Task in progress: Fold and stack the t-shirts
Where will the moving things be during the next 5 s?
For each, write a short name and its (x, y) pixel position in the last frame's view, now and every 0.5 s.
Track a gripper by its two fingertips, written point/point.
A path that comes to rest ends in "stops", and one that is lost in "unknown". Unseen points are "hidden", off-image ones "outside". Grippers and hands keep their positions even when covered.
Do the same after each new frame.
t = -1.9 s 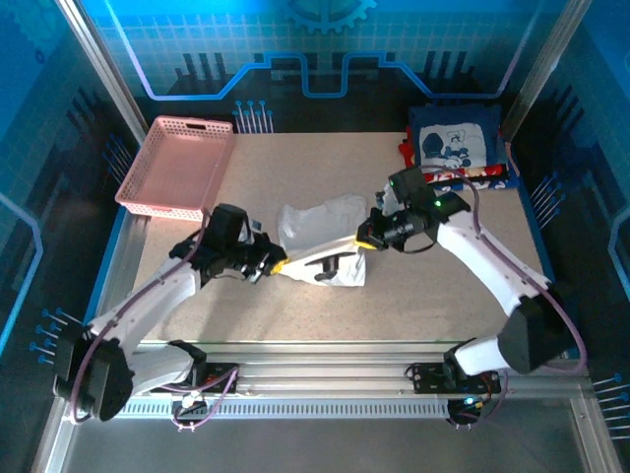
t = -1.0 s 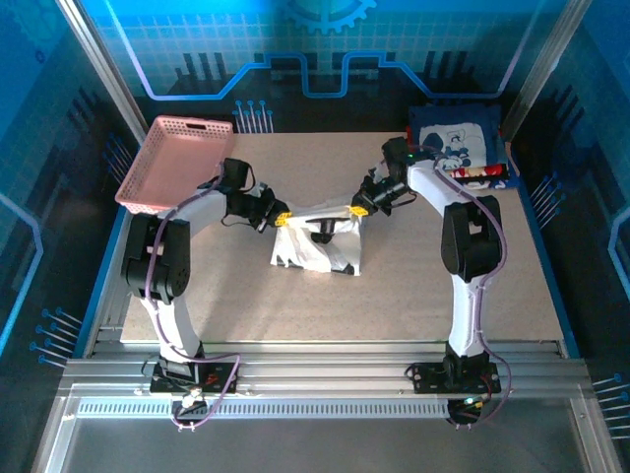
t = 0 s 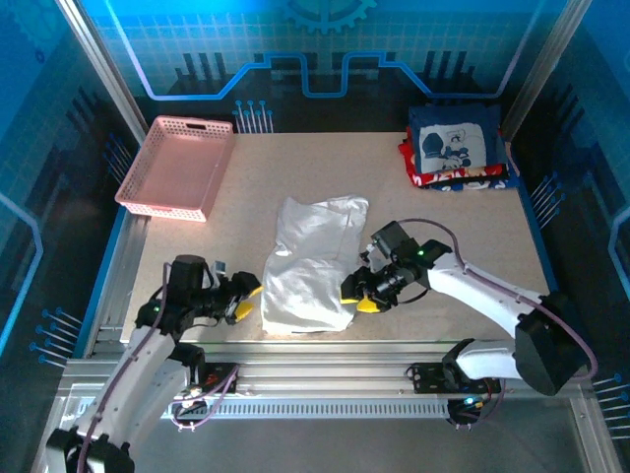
white t-shirt with black print: (314, 266) (315, 261) (317, 256) (320, 236) stops
robot's left gripper: (252, 304)/(262, 287) (275, 269)/(283, 260) (300, 243)/(304, 239) (285, 207)/(297, 195) (273, 243)/(283, 232) (275, 244)/(285, 234) (286, 235)/(288, 234) (285, 233)/(286, 233) (283, 244)/(283, 244) (283, 251)/(284, 251) (277, 237)/(277, 237)
robot's right gripper: (342, 300)/(358, 307) (342, 252)/(352, 257) (337, 230)/(344, 232) (340, 202)/(357, 208) (338, 251)/(357, 255) (340, 256)/(359, 260) (343, 257)/(351, 259) (343, 244)/(343, 244) (349, 267)/(349, 267) (352, 269)/(352, 269) (336, 262)/(336, 262)

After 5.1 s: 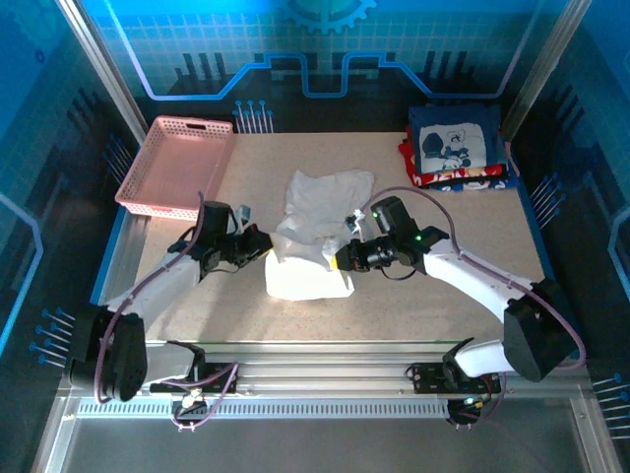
robot's left gripper: (273, 244)/(274, 244) (270, 275)/(270, 274) (277, 278)/(277, 278) (268, 296)/(268, 296) (278, 260)/(278, 260) (279, 257)/(281, 255) (271, 257)/(287, 246) (285, 257)/(298, 249) (294, 246)/(295, 246) (300, 222)/(300, 222) (297, 195)/(297, 195)
robot's right gripper: (334, 264)/(334, 264) (342, 292)/(343, 292) (347, 291)/(347, 291) (350, 306)/(351, 306) (348, 277)/(348, 277) (351, 271)/(351, 271) (350, 266)/(350, 266) (350, 266)/(350, 266) (348, 256)/(348, 256) (341, 230)/(342, 230) (344, 216)/(344, 216)

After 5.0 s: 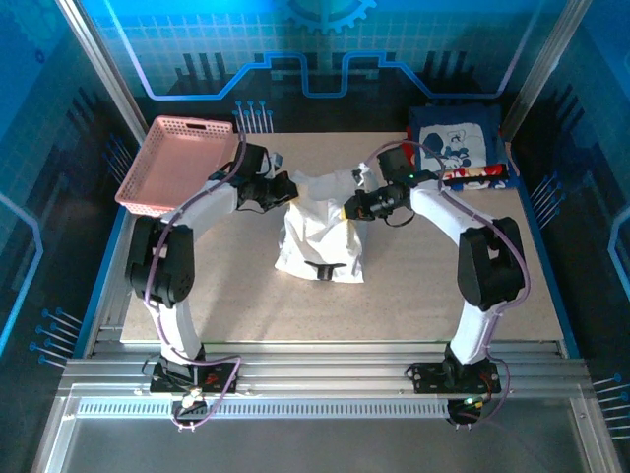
white t-shirt with black print: (322, 229) (324, 228) (326, 227) (328, 225) (328, 218) (328, 210) (325, 195) (328, 158) (327, 141) (321, 256) (319, 279)
robot's left gripper: (297, 195)/(297, 195) (285, 209)/(299, 200) (271, 253)/(286, 243) (282, 276)/(295, 266) (294, 259)/(294, 259) (291, 211)/(292, 210) (293, 160)/(294, 159) (299, 95)/(299, 95) (292, 97)/(292, 97) (277, 289)/(277, 289) (274, 299)/(275, 298)
robot's right gripper: (343, 216)/(344, 216) (345, 222)/(359, 224) (352, 262)/(372, 264) (348, 283)/(368, 288) (352, 269)/(353, 269) (360, 223)/(360, 223) (362, 172)/(362, 173) (363, 109)/(364, 109) (369, 106)/(369, 106) (367, 295)/(367, 295) (370, 303)/(370, 304)

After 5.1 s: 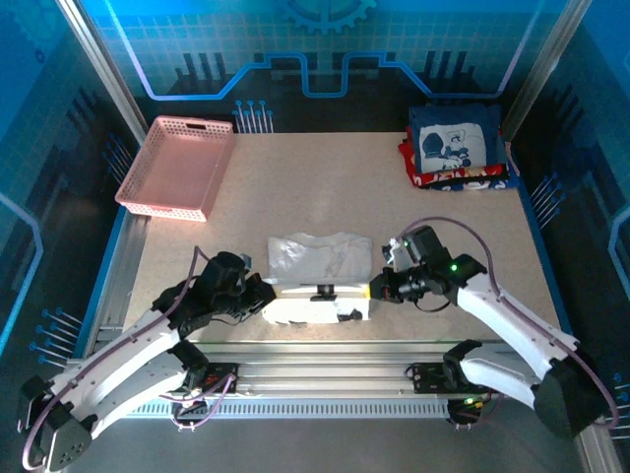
white t-shirt with black print: (319, 279) (318, 271) (317, 268) (316, 264) (316, 262) (317, 262) (337, 196) (371, 157) (396, 144) (430, 125) (434, 135)
robot's left gripper: (274, 296)/(275, 295) (274, 257)/(275, 257) (280, 243)/(280, 242) (260, 198)/(284, 178) (250, 249)/(274, 232) (233, 243)/(256, 226) (234, 210)/(259, 196) (240, 209)/(265, 196) (235, 211)/(259, 199) (234, 216)/(259, 204) (236, 223)/(261, 210)
robot's right gripper: (369, 294)/(369, 294) (368, 251)/(369, 251) (367, 240)/(368, 241) (375, 200)/(394, 208) (351, 261)/(377, 262) (356, 265)/(365, 264) (359, 176)/(359, 176) (390, 136)/(391, 136) (417, 112)/(417, 112) (472, 108)/(477, 107) (496, 130)/(527, 135)

